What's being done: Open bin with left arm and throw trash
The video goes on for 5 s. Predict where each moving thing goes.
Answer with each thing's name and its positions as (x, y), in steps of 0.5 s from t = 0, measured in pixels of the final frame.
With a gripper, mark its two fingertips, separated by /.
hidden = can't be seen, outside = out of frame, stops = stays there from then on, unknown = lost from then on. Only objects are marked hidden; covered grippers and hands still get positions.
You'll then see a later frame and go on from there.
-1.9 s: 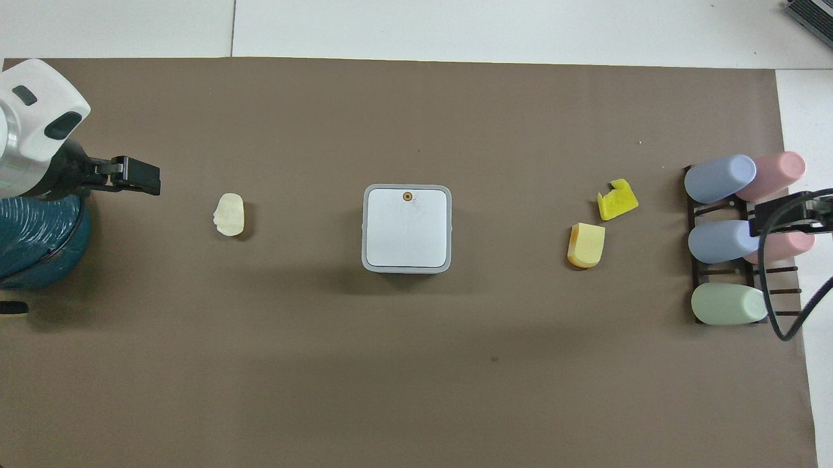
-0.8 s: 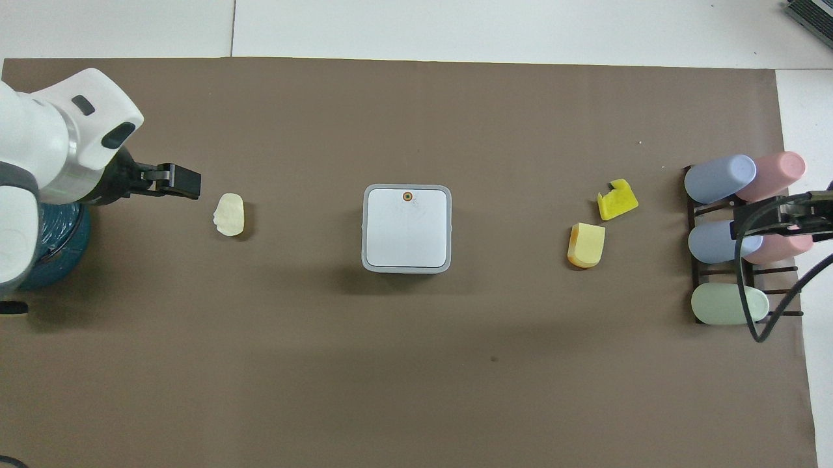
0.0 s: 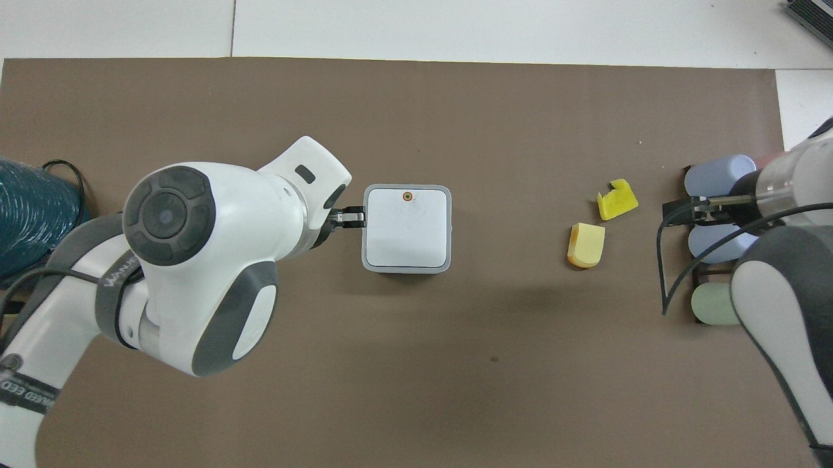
white bin lid: (407, 227) (407, 227) (407, 227) (407, 227) (406, 253) stops
pale cream scrap: hidden (229, 214) (229, 214) (229, 214) hidden (229, 214) (229, 214) (229, 214) (229, 214) (229, 209) (228, 182)
bread piece with orange crust: (586, 244) (586, 244) (586, 244) (586, 244) (586, 244) (581, 230) (472, 210) (408, 219) (407, 230) (407, 227) (404, 208)
robot's left gripper: (341, 216)/(337, 217) (390, 220)/(389, 220) (406, 205)/(406, 205) (410, 200)/(410, 200) (372, 162)/(372, 162) (310, 145)/(299, 148) (265, 154)/(224, 159) (254, 183)/(212, 185) (245, 207)/(207, 207) (237, 211)/(227, 211) (233, 180)/(226, 180)
robot's right gripper: (731, 216)/(668, 218) (644, 219)/(593, 219) (616, 230)/(571, 229) (607, 236)/(564, 235) (590, 236)/(579, 236) (583, 216)/(579, 215) (483, 199)/(479, 196) (416, 210)/(412, 208) (425, 223)/(393, 201) (422, 222)/(379, 197) (493, 191)/(441, 182)

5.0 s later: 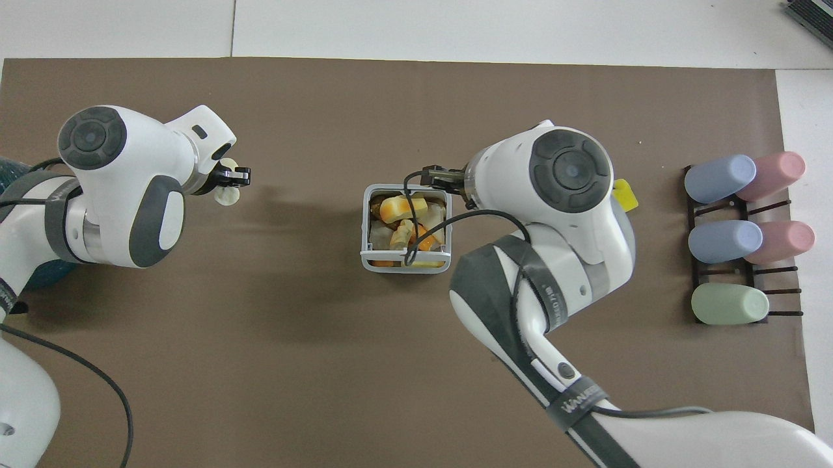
pale cream scrap: (226, 182) (320, 167) (390, 201) (421, 239) (427, 234) stops
bright yellow scrap: (617, 200) hidden (617, 200) (617, 200) (614, 198) (572, 186) (454, 202) (410, 226) stops
robot's left gripper: (233, 180)/(225, 180) (323, 161)/(316, 162) (399, 189)/(378, 191) (410, 182)/(355, 188) (334, 158)/(276, 168) (134, 153)/(64, 155) (69, 171)/outside (75, 178)/(0, 174) stops
robot's right gripper: (491, 192)/(439, 182) (613, 173)/(565, 190) (630, 178)/(596, 210) (630, 183)/(602, 214) (614, 197)/(608, 203) (565, 185)/(565, 185) (449, 197)/(449, 197) (416, 208)/(407, 209) (439, 200)/(390, 204) (581, 145)/(522, 140) (697, 173)/(627, 162)

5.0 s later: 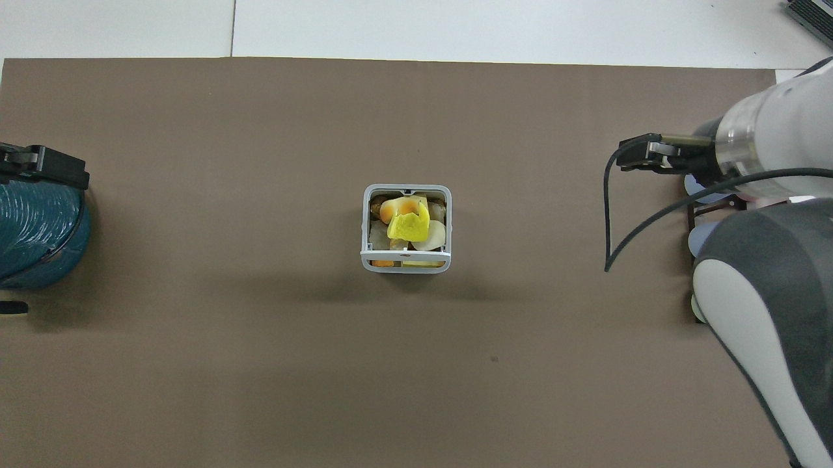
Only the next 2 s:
robot's right gripper: (695, 172)/(626, 162) (813, 222)/(735, 211) outside/(764, 218) (818, 241)/(742, 239) (817, 241)/(741, 239)

